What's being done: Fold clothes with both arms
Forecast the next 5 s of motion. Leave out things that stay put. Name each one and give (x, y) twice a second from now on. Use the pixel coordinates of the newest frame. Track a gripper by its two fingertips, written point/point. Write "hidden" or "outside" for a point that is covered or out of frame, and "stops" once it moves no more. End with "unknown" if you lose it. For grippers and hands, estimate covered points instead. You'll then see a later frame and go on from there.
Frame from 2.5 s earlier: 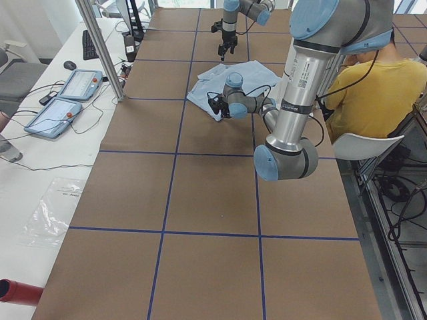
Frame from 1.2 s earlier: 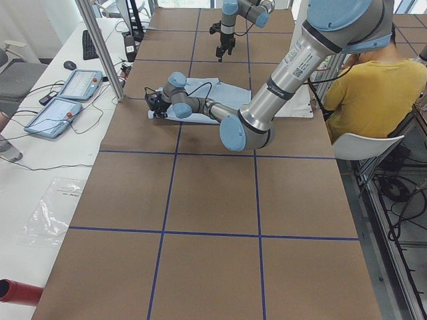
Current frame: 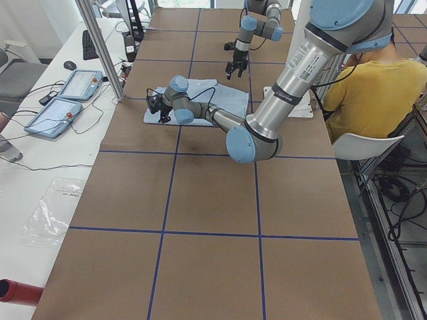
robot's left gripper: (160, 122)/(156, 112) (161, 123)/(157, 114) (161, 123)/(158, 114) (161, 123)/(158, 114) (161, 123)/(158, 114) (161, 124)/(158, 114) (162, 126)/(158, 117) (166, 122)/(162, 113) (205, 117)/(201, 108) (237, 118)/(232, 111) (247, 122)/(241, 115)
robot's right gripper: (229, 80)/(239, 78) (234, 90)/(246, 88) (236, 94)/(247, 93) (238, 94)/(249, 92) (240, 95)/(251, 93) (243, 96)/(247, 95) (245, 95)/(245, 95) (245, 93)/(245, 93) (246, 89)/(246, 89) (249, 86)/(249, 86) (250, 86)/(250, 86)

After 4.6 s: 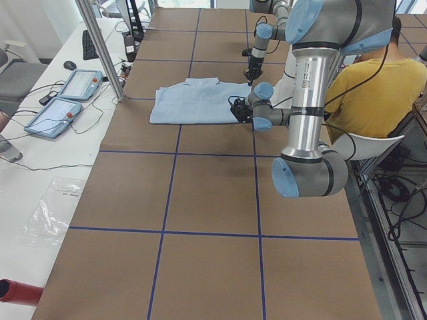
light blue shirt: (201, 102) (201, 102) (201, 102) (202, 102) (202, 102) (201, 102) (201, 101) (201, 100) (198, 100) (193, 101) (190, 101)
robot's left gripper: (241, 120)/(235, 113) (248, 122)/(242, 116) (250, 123)/(245, 116) (252, 123)/(247, 117) (251, 122)/(248, 119) (249, 118)/(249, 118) (250, 108)/(250, 108) (251, 97)/(251, 97) (239, 90)/(239, 89) (211, 92)/(211, 92) (179, 97)/(179, 97)
robot's right gripper: (250, 86)/(250, 86) (250, 86)/(250, 86) (250, 86)/(250, 86) (250, 86)/(250, 86) (250, 86)/(250, 86) (250, 86)/(250, 86) (251, 83)/(252, 83) (252, 76)/(252, 76) (239, 70)/(239, 70) (218, 68)/(218, 68) (186, 71)/(186, 71)

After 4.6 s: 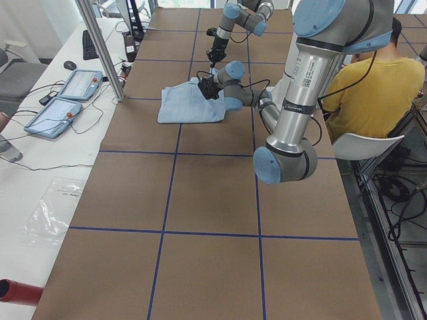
light blue shirt: (192, 101) (189, 101) (186, 101) stops
robot's left gripper: (203, 93)/(203, 93) (173, 98)/(173, 98) (158, 108)/(158, 108) (155, 117)/(154, 114) (155, 133)/(153, 119) (142, 166)/(147, 150) (131, 191)/(145, 174) (131, 219)/(146, 200) (126, 232)/(143, 211) (142, 223)/(157, 201) (153, 211)/(166, 189)
robot's right gripper: (212, 68)/(212, 68) (178, 73)/(178, 73) (160, 79)/(161, 79) (158, 81)/(162, 82) (157, 71)/(169, 69) (166, 45)/(174, 41) (178, 26)/(180, 20) (189, 11)/(190, 6) (199, 11)/(199, 5) (206, 9)/(206, 4) (207, 9)/(207, 4)

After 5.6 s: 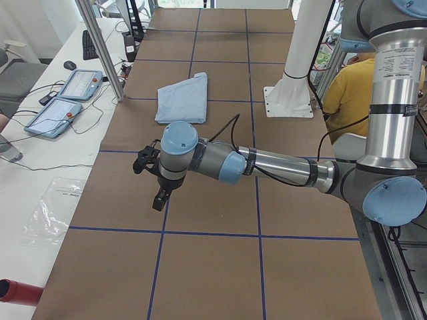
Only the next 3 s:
robot's left gripper: (160, 207)/(173, 185) (160, 202)/(173, 182) (163, 202)/(176, 181) (168, 204)/(180, 183) (168, 201)/(180, 181) (171, 201)/(184, 180) (175, 200)/(187, 179)

